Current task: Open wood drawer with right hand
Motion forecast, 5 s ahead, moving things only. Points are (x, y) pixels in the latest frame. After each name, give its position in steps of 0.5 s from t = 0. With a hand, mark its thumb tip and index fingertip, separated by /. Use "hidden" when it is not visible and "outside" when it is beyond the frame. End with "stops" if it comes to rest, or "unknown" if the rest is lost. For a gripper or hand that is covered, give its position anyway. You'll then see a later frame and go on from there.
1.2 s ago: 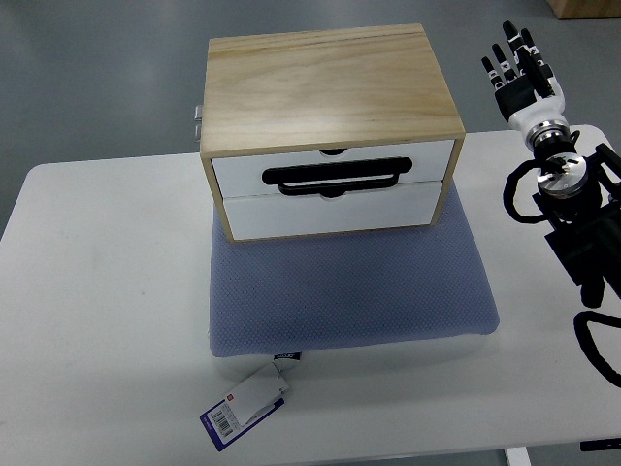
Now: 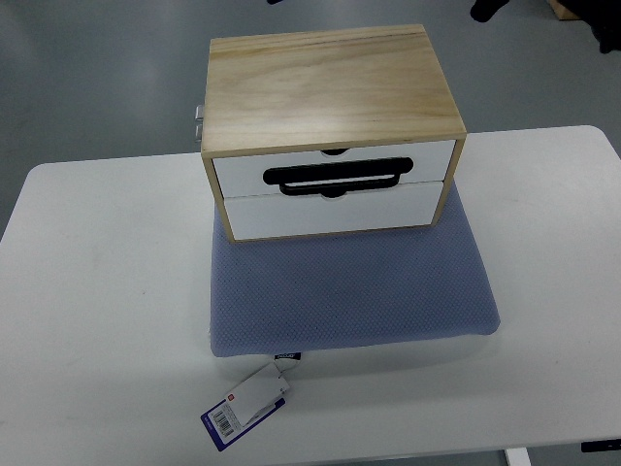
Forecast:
white-front wooden drawer with black handle: (335, 169) (335, 169) (335, 169) (336, 171) (338, 177) (335, 174) (334, 174) (335, 179) (338, 192) (339, 199) (340, 202)
five-fingered robot hand: outside outside outside (313, 233)/(322, 181) (332, 233)/(340, 178) (340, 232)/(345, 180) (344, 237)/(347, 188) (349, 248)/(351, 199) (358, 273)/(361, 227) (355, 256)/(356, 205) (342, 207)/(338, 149)

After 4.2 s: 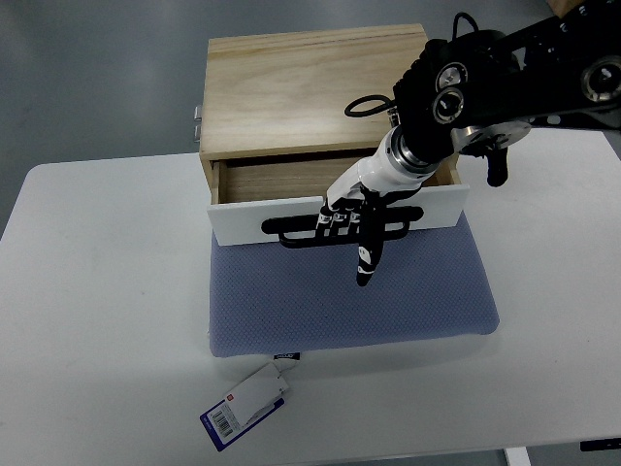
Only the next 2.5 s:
five-fingered robot hand: (362, 284)/(366, 239) (350, 236)/(349, 183) (337, 188)/(331, 126) outside outside (562, 17)/(563, 36)

